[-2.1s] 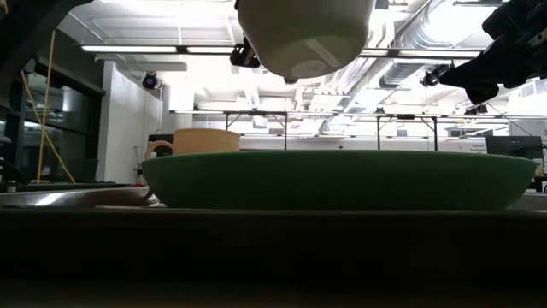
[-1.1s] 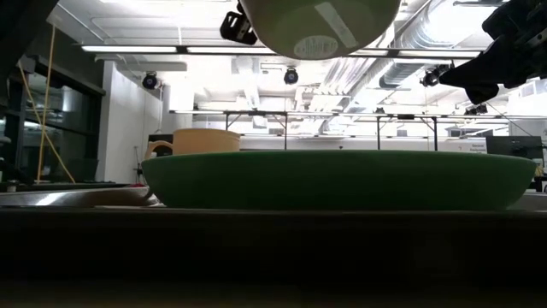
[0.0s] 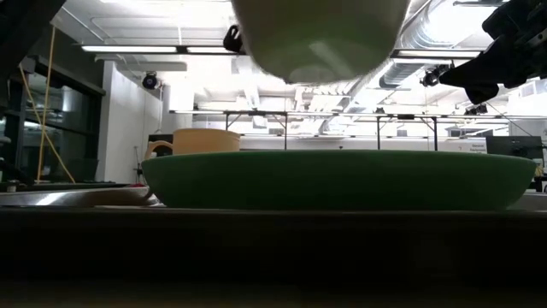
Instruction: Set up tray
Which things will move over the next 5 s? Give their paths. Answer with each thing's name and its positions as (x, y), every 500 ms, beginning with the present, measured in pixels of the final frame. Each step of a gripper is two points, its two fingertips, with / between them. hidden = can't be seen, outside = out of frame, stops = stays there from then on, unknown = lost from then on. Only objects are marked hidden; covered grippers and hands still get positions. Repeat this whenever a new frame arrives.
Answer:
white bowl: (320, 21) (313, 44) (318, 47) (316, 62) (317, 76) (321, 88) (320, 112) (322, 127) (324, 128) (327, 125) (330, 131)
robot's left gripper: (277, 55)/(278, 55) (275, 80)/(275, 79) (278, 82)/(279, 82) (280, 86)/(280, 85) (285, 109)/(286, 109) (290, 121)/(291, 121) (291, 124)/(291, 124) (287, 139)/(287, 139) (293, 138)/(293, 138) stops

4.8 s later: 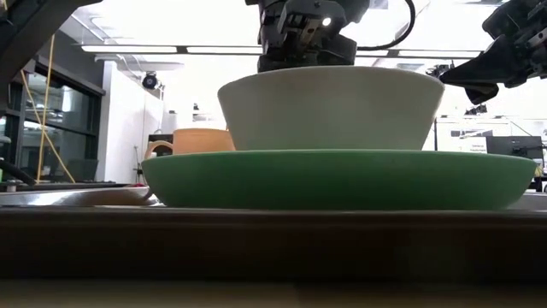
white bowl: (330, 128) (330, 135) (329, 141) (328, 146) stops
robot's left gripper: (296, 137)/(297, 137) (291, 144)/(292, 144) (293, 153)/(293, 153) (292, 154)/(292, 154) (289, 157)/(295, 152) (289, 157)/(295, 151) (289, 157)/(295, 151) (289, 157)/(295, 151) (291, 157)/(296, 151) (288, 160)/(299, 151) (285, 160)/(302, 143)

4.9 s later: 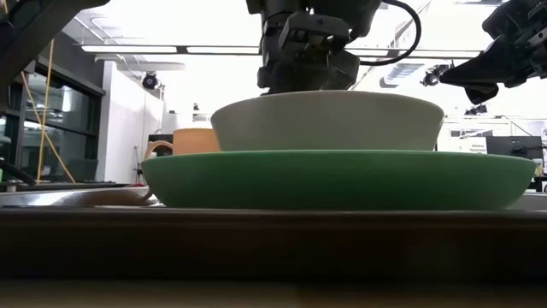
robot's left gripper: (286, 160)/(301, 145) (294, 150)/(311, 133) (282, 116)/(297, 97) (292, 87)/(308, 63) (291, 82)/(306, 53) (265, 83)/(279, 59) (262, 58)/(276, 39) (260, 58)/(273, 41) (259, 64)/(272, 47) (243, 55)/(255, 40) (197, 53)/(209, 40)

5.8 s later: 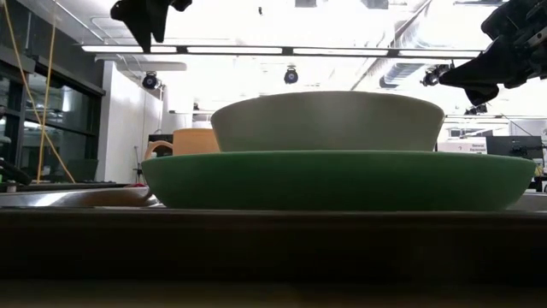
robot's left gripper: (147, 55)/(161, 45) (148, 55)/(160, 45) (149, 59)/(162, 51) (140, 83)/(153, 77) (127, 128)/(141, 126) (116, 153)/(132, 151) (110, 170)/(127, 169) (116, 176)/(136, 174) (117, 177)/(137, 175) (115, 196)/(136, 195) (114, 202)/(135, 201)
robot's right gripper: (442, 79)/(442, 79) (441, 79)/(441, 79) (440, 82)/(440, 82) (440, 82)/(440, 82) (439, 84)/(439, 84) (438, 87)/(438, 87) (438, 88)/(438, 88) (437, 89)/(437, 89) stops

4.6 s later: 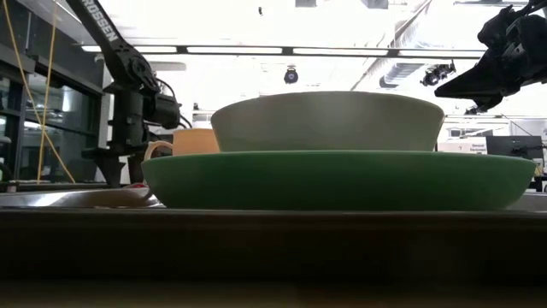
red cloth napkin: (135, 189) (135, 189) (135, 189) (135, 189) (134, 189) (132, 188) (129, 180) (141, 163) (159, 147) (189, 126) (231, 86)
robot's left gripper: (115, 199)/(136, 198) (113, 202)/(134, 201) (113, 202)/(133, 201) (123, 202)/(128, 202) (125, 200)/(127, 200) (134, 192)/(134, 192) (146, 171)/(146, 171) (153, 142)/(153, 142) (161, 123)/(161, 123) (190, 98)/(190, 98) (224, 59)/(224, 59)

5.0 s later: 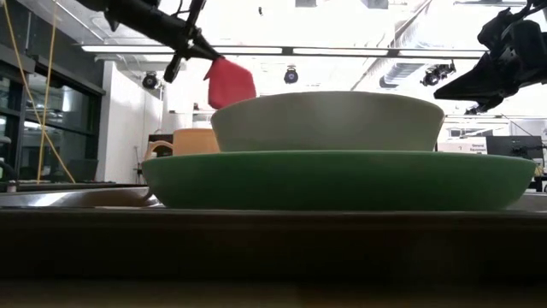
red cloth napkin: (231, 86) (254, 64) (288, 54) (324, 40) (348, 49) (357, 44) (379, 47) (396, 43) (398, 43) (406, 37) (408, 36)
robot's left gripper: (224, 59)/(224, 59) (242, 32)/(242, 32) (256, 17)/(256, 17) outside (336, 3)/(336, 3) outside outside outside outside outside outside
robot's right gripper: (435, 95)/(435, 95) (435, 95)/(435, 95) (436, 94)/(436, 94) (435, 88)/(435, 88) (434, 85)/(434, 85) (435, 72)/(435, 72) (437, 52)/(437, 52) (443, 31)/(435, 42) (445, 22)/(433, 42) (439, 17)/(425, 39) (440, 3)/(423, 28)

